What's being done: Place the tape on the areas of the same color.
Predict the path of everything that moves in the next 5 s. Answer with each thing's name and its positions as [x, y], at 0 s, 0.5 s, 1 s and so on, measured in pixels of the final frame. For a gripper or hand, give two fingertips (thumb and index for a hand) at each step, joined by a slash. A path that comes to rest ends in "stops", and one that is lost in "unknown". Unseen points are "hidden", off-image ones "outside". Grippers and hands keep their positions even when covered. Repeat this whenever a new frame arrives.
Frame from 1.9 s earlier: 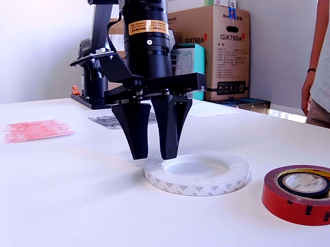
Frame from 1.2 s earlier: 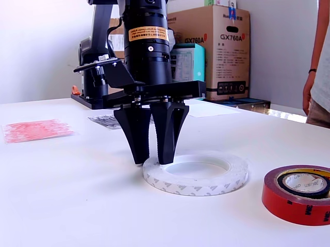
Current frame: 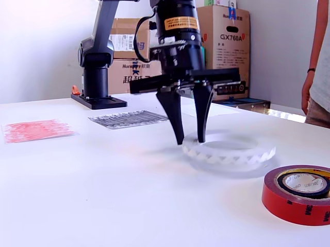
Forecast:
white tape roll: [229, 147] [234, 116] [238, 84] [216, 85] [205, 89] [202, 100] [203, 104] [203, 109] stops
black tape roll: [304, 186] [304, 186] [304, 186] [304, 186] [304, 186] [304, 185] [308, 173] [306, 148] [220, 111] [135, 118] [49, 124]
black robot gripper: [180, 144]/[202, 142] [204, 113]/[219, 111] [229, 81]/[236, 79] [215, 83]/[217, 81] [205, 88]/[206, 86] [202, 101]/[203, 98] [203, 101]/[204, 99] [203, 101]/[205, 99] [197, 77]/[202, 75] [190, 47]/[198, 46] [182, 16]/[194, 17]
human hand: [310, 109]/[307, 115] [312, 108]/[309, 115] [315, 108]/[312, 115] [317, 107]/[314, 114] [315, 108]/[313, 114] [313, 109]/[311, 116] [322, 128]/[316, 132] [325, 130]/[314, 133] [316, 93]/[303, 98] [322, 102]/[315, 108] [328, 112]/[326, 117]

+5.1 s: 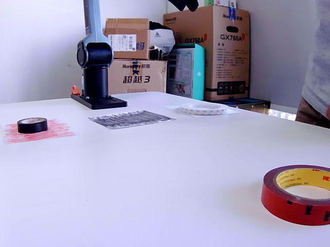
red tape roll: [304, 195] [304, 195] [304, 195] [304, 195] [304, 194] [304, 187] [291, 170] [259, 135] [253, 129] [253, 129] [233, 106]
black robot gripper: [181, 10]/[193, 11] [142, 6]/[158, 6] [127, 5]/[143, 5] outside [37, 24]/[51, 22] [29, 58]/[43, 58] [23, 83]/[38, 84] [21, 94]/[39, 96] [27, 104]/[45, 106] [32, 112]/[51, 113] [28, 117]/[46, 117]
human hand: [329, 114]/[328, 119] [314, 104]/[312, 110] [313, 109]/[311, 114] [313, 112]/[311, 119] [314, 119]/[310, 127] [322, 140]/[312, 152] [322, 143]/[307, 152] [310, 117]/[294, 117] [305, 113]/[294, 116] [287, 107]/[283, 113] [259, 107]/[248, 104]

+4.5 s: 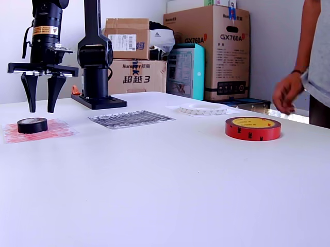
black tape roll: [32, 126] [32, 126] [32, 125] [32, 125] [28, 125] [25, 125] [25, 125] [25, 125] [26, 125] [18, 115] [26, 81]
red tape roll: [253, 129] [233, 106] [193, 102] stops
black robot gripper: [32, 112]/[51, 113] [28, 117]/[46, 117] [32, 120]/[50, 120] [32, 120]/[50, 120] [26, 117]/[44, 117] [22, 115]/[40, 116] [26, 118]/[44, 118] [29, 120]/[47, 120] [32, 122]/[49, 121] [27, 114]/[36, 114] [35, 81]/[43, 83]
human hand: [287, 107]/[283, 113] [259, 107]/[248, 104] [218, 99]/[202, 96] outside outside [301, 120]/[293, 120] [307, 115]/[303, 120] [309, 110]/[307, 118] [313, 112]/[311, 119] [313, 110]/[311, 116] [312, 109]/[309, 116]

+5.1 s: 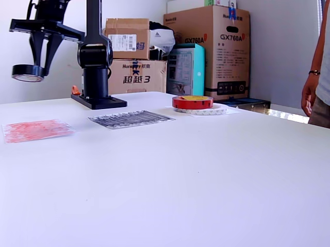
black tape roll: [28, 73] [89, 85] [116, 96] [125, 105] [140, 94] [140, 87] [133, 93] [128, 99] [126, 106] [125, 114] [125, 114]
black robot gripper: [38, 74]/[45, 76] [98, 86]/[104, 86] [123, 98]/[129, 96] [133, 105]/[138, 103] [145, 93]/[152, 91] [146, 86]/[153, 85] [139, 93]/[146, 91] [134, 100]/[140, 98] [131, 102]/[138, 101] [137, 96]/[146, 96] [159, 81]/[168, 80]
human hand: [311, 109]/[309, 116] [311, 107]/[309, 114] [304, 106]/[302, 113] [298, 111]/[296, 117] outside outside outside outside outside outside outside

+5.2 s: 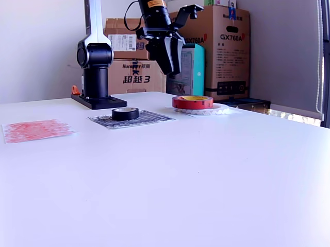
red tape roll: [193, 102] [193, 102] [193, 102] [193, 102] [193, 102] [193, 102] [194, 102] [192, 82] [166, 67] [103, 69] [53, 78]
black robot gripper: [168, 75]/[177, 74] [182, 89]/[190, 87] [183, 95]/[192, 94] [183, 99]/[191, 98] [181, 102]/[191, 100] [180, 107]/[190, 104] [182, 106]/[189, 104] [178, 85]/[185, 83] [145, 70]/[154, 67] [76, 70]/[87, 69] [27, 79]/[37, 78]

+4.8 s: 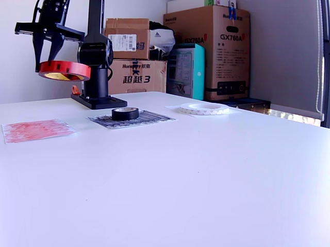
red tape roll: [64, 71] [39, 89] [28, 105] [30, 112] [34, 114] [35, 122] [35, 127] stops
black robot gripper: [38, 72]/[48, 71] [13, 89]/[22, 89] [1, 104]/[11, 105] [1, 112]/[12, 112] [6, 114]/[16, 114] [5, 114]/[21, 116] [7, 108]/[27, 110] [42, 70]/[63, 72] outside outside [127, 13]/[132, 11]

